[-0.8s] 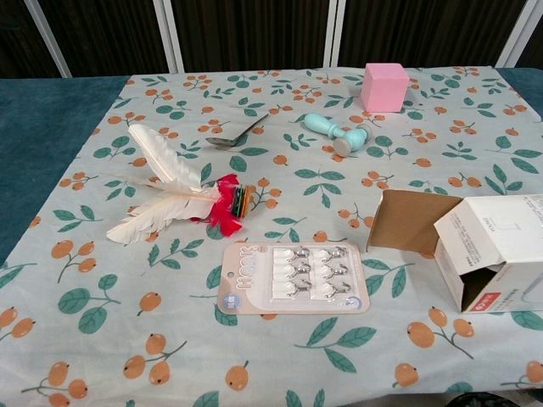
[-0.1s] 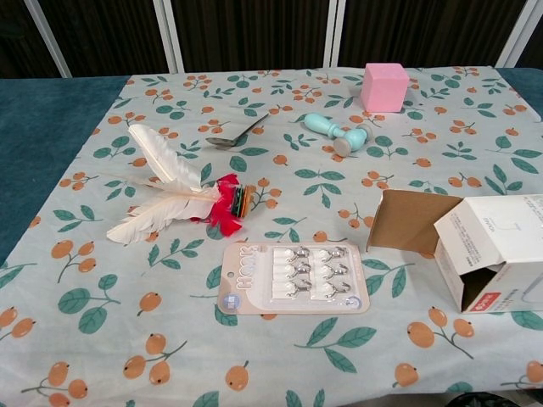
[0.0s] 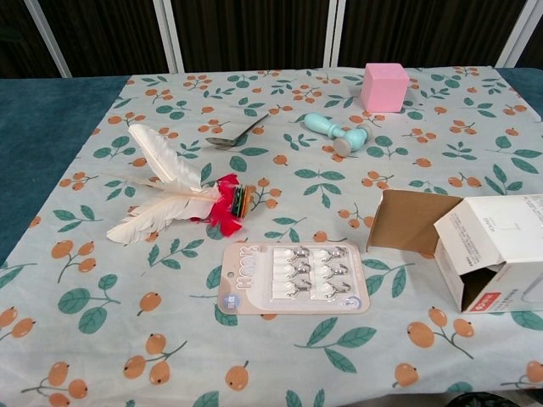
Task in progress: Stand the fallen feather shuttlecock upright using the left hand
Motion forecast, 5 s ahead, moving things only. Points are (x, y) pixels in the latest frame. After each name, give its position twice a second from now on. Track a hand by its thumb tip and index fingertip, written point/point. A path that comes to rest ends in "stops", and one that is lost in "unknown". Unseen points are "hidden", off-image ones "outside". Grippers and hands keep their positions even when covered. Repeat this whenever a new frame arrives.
feather shuttlecock: (181, 192) (181, 192) (181, 192) (181, 192) (181, 192) (181, 192) (181, 192) (181, 192) (182, 190) (172, 176) (173, 152)
left robot hand: outside outside (0, 140)/(40, 101) (16, 171)/(58, 130) (56, 193)/(90, 157) (106, 196)/(126, 169) (129, 190)/(141, 174) (128, 185)/(136, 172) (128, 179)/(130, 173) (128, 151)/(129, 146) (143, 111)/(146, 106)

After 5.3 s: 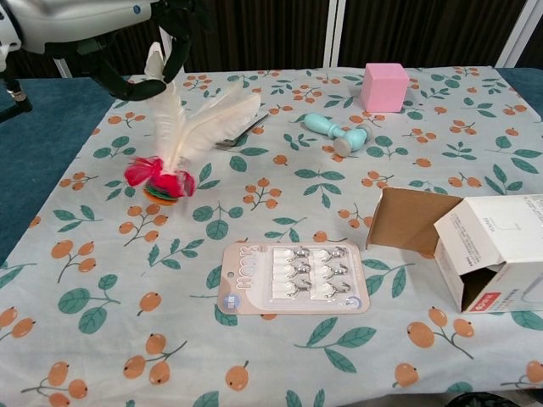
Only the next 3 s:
feather shuttlecock: (183, 133) (231, 126) (248, 140) (253, 153) (266, 160) stops
left robot hand: (164, 86)/(167, 80) (218, 78)/(224, 72) (232, 100)/(245, 88) (234, 112)/(270, 67) (240, 94)/(293, 7) outside outside

